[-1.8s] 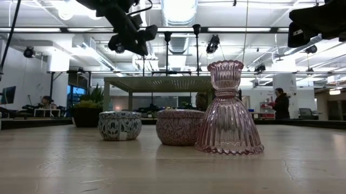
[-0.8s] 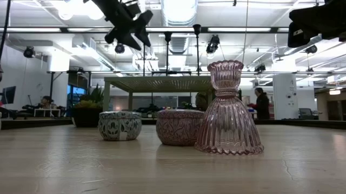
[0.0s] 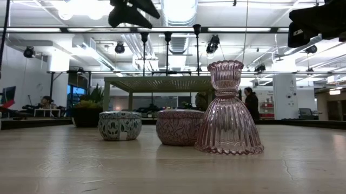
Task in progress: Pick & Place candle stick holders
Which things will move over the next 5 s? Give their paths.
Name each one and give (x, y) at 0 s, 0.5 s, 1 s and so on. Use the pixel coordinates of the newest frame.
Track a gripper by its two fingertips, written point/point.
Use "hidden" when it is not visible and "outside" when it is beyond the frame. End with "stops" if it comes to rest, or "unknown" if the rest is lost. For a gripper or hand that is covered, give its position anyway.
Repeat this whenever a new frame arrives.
robot's left gripper: (153, 25)/(160, 16) (174, 28)/(182, 15) (189, 31)/(199, 15) (190, 28)/(201, 10) (190, 28)/(201, 10) (190, 29)/(201, 11) (209, 38)/(221, 20) (222, 54)/(235, 37) (217, 50)/(227, 25) (195, 70)/(203, 48) (208, 96)/(221, 79)

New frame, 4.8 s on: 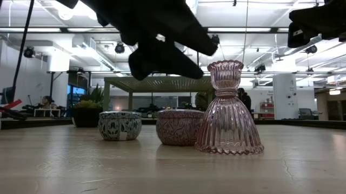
pink glass candlestick holder: (229, 107) (236, 108) (244, 108) (245, 108) (252, 103) (267, 70) (255, 36) (227, 41) (211, 55) (206, 62) (201, 67)
robot's left gripper: (202, 81)/(213, 60) (223, 97)/(241, 80) (233, 103)/(259, 82) (244, 94)/(266, 75) (252, 83)/(269, 70) (260, 52)/(278, 35) (252, 24)/(266, 12) (224, 33)/(234, 27) (208, 52)/(217, 49) (204, 60)/(213, 57) (200, 63)/(209, 60)

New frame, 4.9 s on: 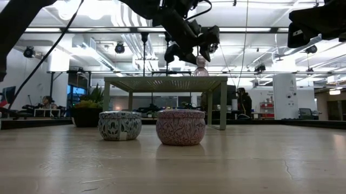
robot's left gripper: (199, 64)/(208, 61) (199, 66)/(209, 63) (196, 63)/(211, 59) (196, 50)/(211, 44) (199, 32)/(214, 23) (201, 7)/outside (203, 2)/outside (187, 26)/(203, 12) (166, 25)/(177, 4) (153, 34)/(162, 10) (151, 36)/(160, 12)

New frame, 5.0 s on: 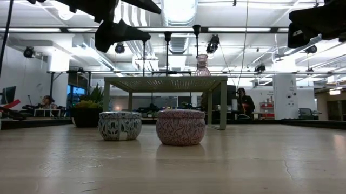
robot's left gripper: (151, 36)/(160, 12) (150, 37)/(160, 14) (149, 40)/(159, 16) (149, 41)/(158, 15) (149, 40)/(159, 14) (152, 13)/outside outside outside outside outside outside

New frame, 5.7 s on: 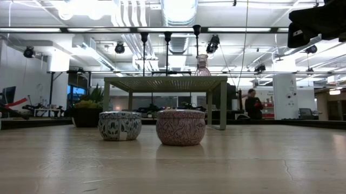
pink glass candlestick holder: hidden hidden (58, 54) (126, 30) (169, 24) (178, 37) (182, 44) (179, 53) (176, 63) (173, 65) (172, 66)
robot's left gripper: outside outside (61, 33)/(64, 15) (144, 6)/outside (162, 17)/(169, 7) (173, 30)/(180, 22) (174, 38)/(183, 32) (172, 53)/(181, 50) (172, 60)/(181, 57) (169, 60)/(178, 58) (169, 60)/(178, 58)

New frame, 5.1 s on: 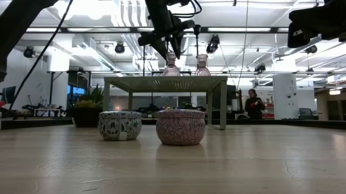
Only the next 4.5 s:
robot's left gripper: (169, 60)/(178, 58) (168, 60)/(179, 58) (166, 54)/(180, 50) (178, 40)/(192, 32) (184, 30)/(198, 19) (214, 5)/(214, 5) outside (128, 5)/(127, 4) (86, 1)/outside (80, 19)/(78, 18)

